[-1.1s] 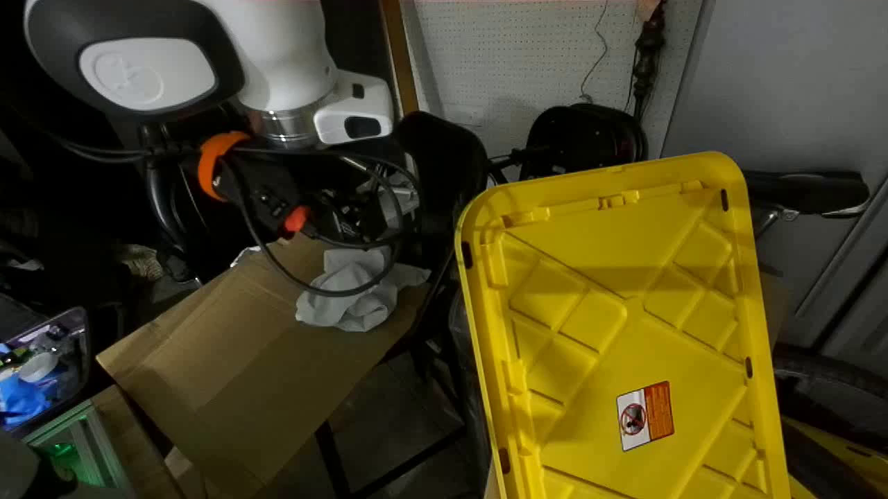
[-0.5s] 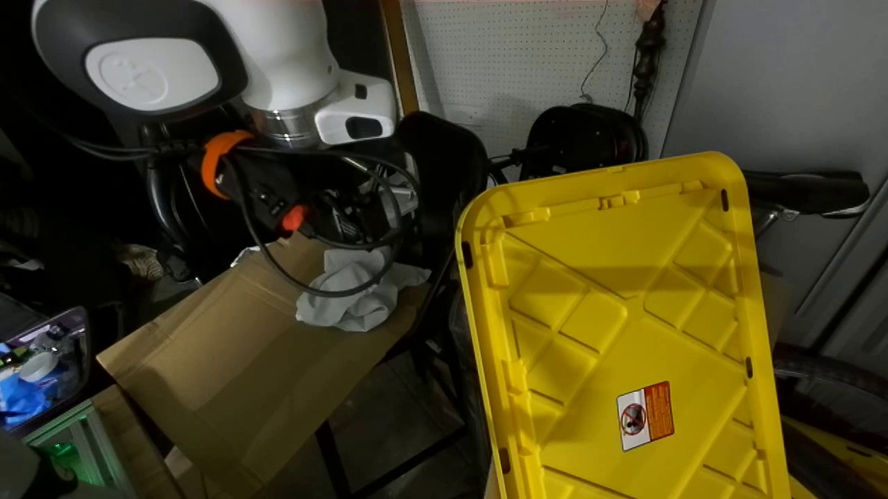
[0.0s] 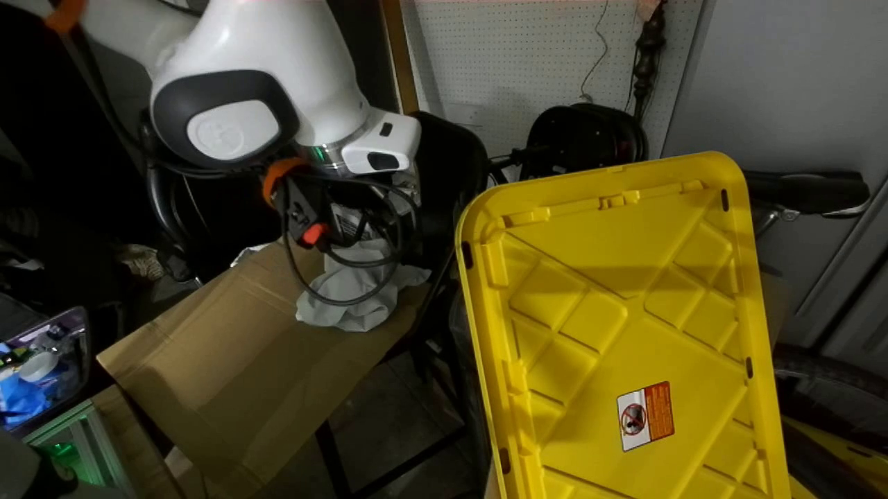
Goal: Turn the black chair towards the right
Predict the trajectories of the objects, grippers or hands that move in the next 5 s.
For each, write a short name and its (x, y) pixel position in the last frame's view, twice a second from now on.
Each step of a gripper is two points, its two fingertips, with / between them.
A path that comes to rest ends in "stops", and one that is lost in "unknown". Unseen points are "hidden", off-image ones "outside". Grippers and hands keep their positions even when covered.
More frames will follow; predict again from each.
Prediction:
storage bin with yellow lid: (629, 367) (629, 367) (637, 367) (647, 367) (661, 367) (675, 367) (688, 369) (696, 371) (691, 368) stops
brown cardboard sheet: (640, 405) (640, 405) (646, 406) (655, 407) (665, 409) (676, 411) (685, 415) stops
gripper: (408, 261)/(381, 230) (452, 299)/(443, 280) (469, 296)/(466, 289) (480, 286)/(478, 282) (493, 278)/(491, 273) (509, 269)/(507, 264) (522, 267)/(518, 252) (526, 281)/(518, 251) (521, 276)/(507, 251) (511, 278)/(506, 267) (504, 269)/(504, 269)

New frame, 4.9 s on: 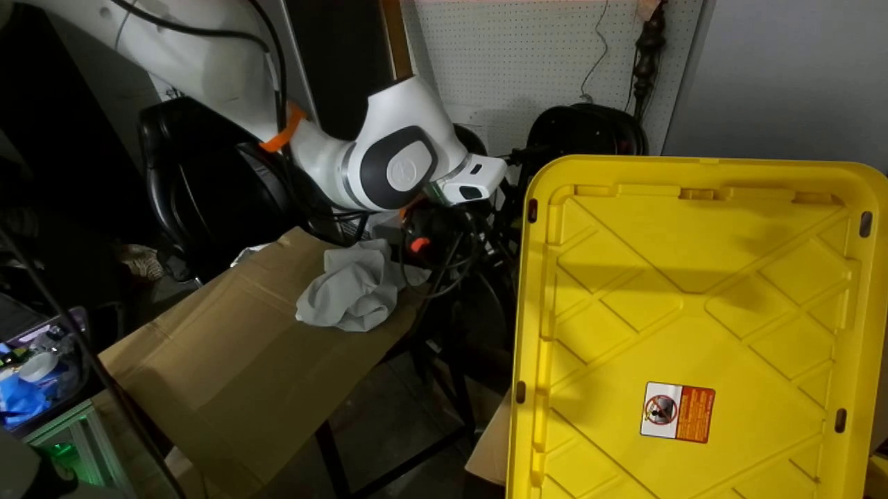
gripper: (503, 270)/(503, 270) (509, 269)/(509, 269) (521, 267)/(520, 267) (526, 268)/(526, 267) (530, 267)/(530, 267) (532, 267)/(532, 267) (530, 267)/(530, 267) (508, 282)/(508, 282) (464, 299)/(464, 299) (428, 283)/(428, 283) (390, 267)/(390, 267)

